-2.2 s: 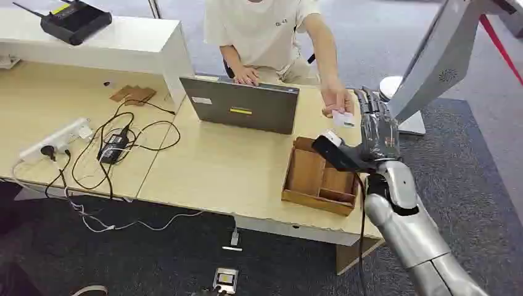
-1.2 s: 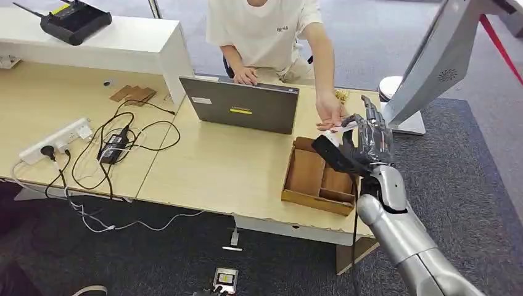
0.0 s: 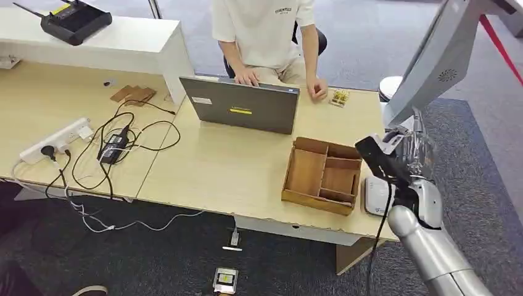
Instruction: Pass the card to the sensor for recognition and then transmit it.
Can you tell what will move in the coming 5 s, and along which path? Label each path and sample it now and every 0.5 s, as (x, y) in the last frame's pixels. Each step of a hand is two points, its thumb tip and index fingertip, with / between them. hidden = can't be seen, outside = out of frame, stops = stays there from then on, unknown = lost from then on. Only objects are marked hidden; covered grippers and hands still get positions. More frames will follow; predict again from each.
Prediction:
white ID card: (392, 142) (395, 163) (396, 178) (395, 187) (394, 191) (396, 192) (408, 176) (411, 144) (387, 123) (358, 114) (340, 105)
right robot hand: (387, 147)/(388, 135) (390, 168)/(393, 156) (390, 182)/(395, 171) (390, 191)/(395, 181) (389, 194)/(395, 185) (391, 196)/(397, 187) (401, 181)/(406, 170) (403, 149)/(406, 136) (382, 129)/(384, 115) (359, 122)/(362, 105) (353, 128)/(363, 100)
human hand on the right: (312, 96)/(319, 97) (312, 96)/(318, 97) (311, 96)/(318, 97) (311, 96)/(317, 97) (311, 96)/(317, 97) (311, 95)/(317, 97) (317, 98)/(324, 100) (339, 105)/(349, 109) (363, 110)/(378, 114) (351, 108)/(360, 104) (328, 97)/(336, 99)

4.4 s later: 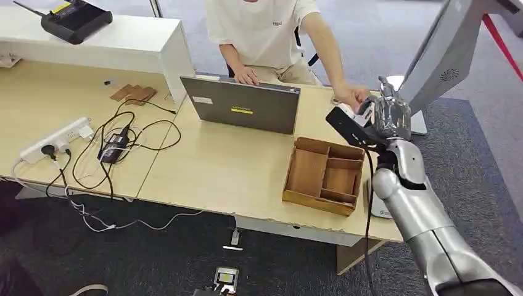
white ID card: (362, 115) (344, 107) (325, 99) (323, 97) stops
right robot hand: (360, 121)/(362, 106) (354, 127)/(363, 101) (347, 133)/(364, 96) (341, 154)/(355, 115) (331, 168)/(342, 128) (322, 178)/(332, 139) (314, 190)/(320, 150) (312, 193)/(319, 155) (313, 197)/(323, 159) (320, 198)/(338, 162) (333, 197)/(354, 168)
human hand on the right: (355, 110)/(364, 105) (332, 99)/(341, 100) (309, 87)/(317, 96) (310, 85)/(319, 94) (309, 84)/(320, 94) (313, 87)/(320, 93) stops

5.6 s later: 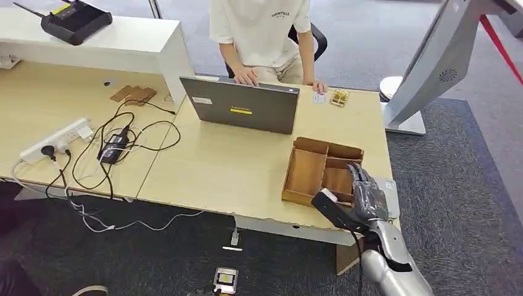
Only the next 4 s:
small brown card: (354, 184) hidden hidden hidden (343, 185) (358, 159) (355, 128) (347, 96) (338, 96)
right robot hand: (333, 197)/(349, 166) (332, 197)/(347, 166) (332, 196)/(346, 169) (336, 194)/(345, 174) (339, 192)/(344, 180) (362, 160)/(361, 149) (360, 130)/(358, 119) (351, 101)/(349, 91) (337, 111)/(354, 76)
human hand on the right: (314, 87)/(320, 93) (314, 87)/(320, 93) (314, 86)/(320, 92) (314, 83)/(321, 87) (315, 80)/(321, 83) (338, 102)/(340, 111) (343, 100)/(348, 106) (342, 93)/(353, 92) (337, 86)/(343, 96)

